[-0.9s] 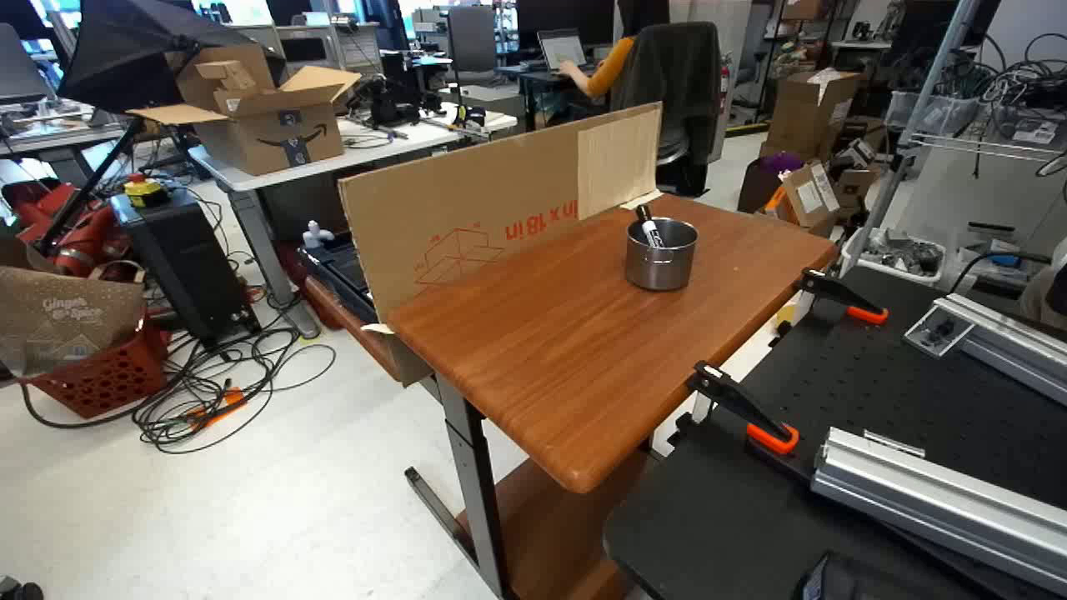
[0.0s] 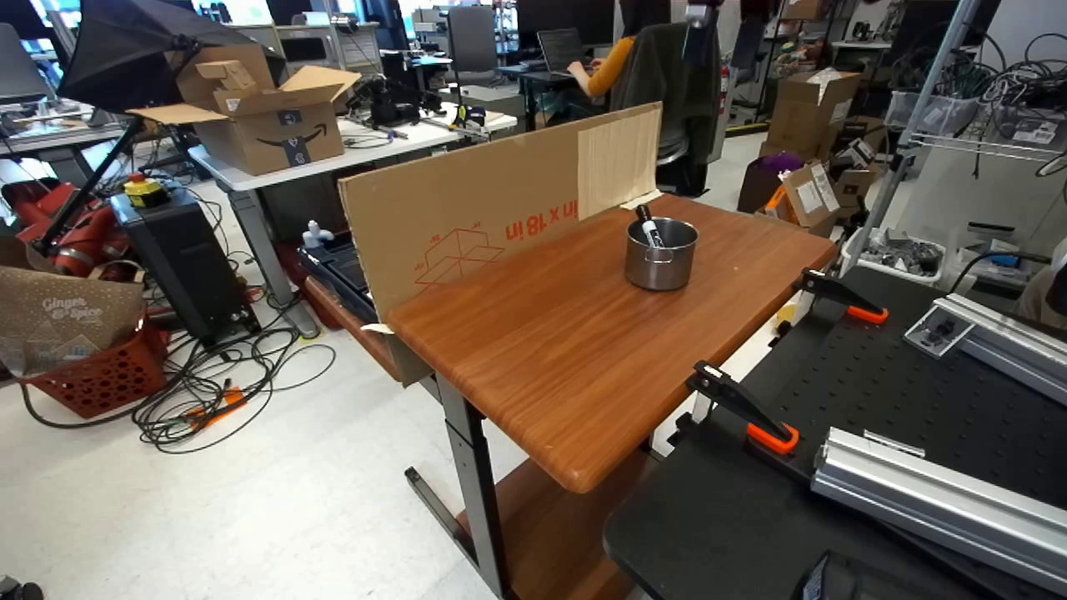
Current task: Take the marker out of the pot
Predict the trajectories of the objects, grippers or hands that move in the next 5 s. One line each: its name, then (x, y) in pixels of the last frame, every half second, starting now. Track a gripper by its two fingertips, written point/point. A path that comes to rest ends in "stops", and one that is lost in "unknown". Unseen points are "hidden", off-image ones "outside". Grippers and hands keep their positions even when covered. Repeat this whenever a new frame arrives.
black and white marker: (655, 242) (655, 242) (655, 242) (655, 242) (655, 242) (653, 242) (647, 228) (639, 208) (632, 188) (602, 241) (572, 285)
gripper: (741, 69)/(699, 64) (715, 138)/(668, 141) (692, 176)/(641, 180) (679, 206)/(627, 212) (659, 218)/(627, 222) (645, 218)/(635, 220) (638, 206)/(627, 207) (635, 149)/(624, 149) (621, 151)/(609, 152) (589, 206)/(578, 209) (558, 254)/(546, 258)

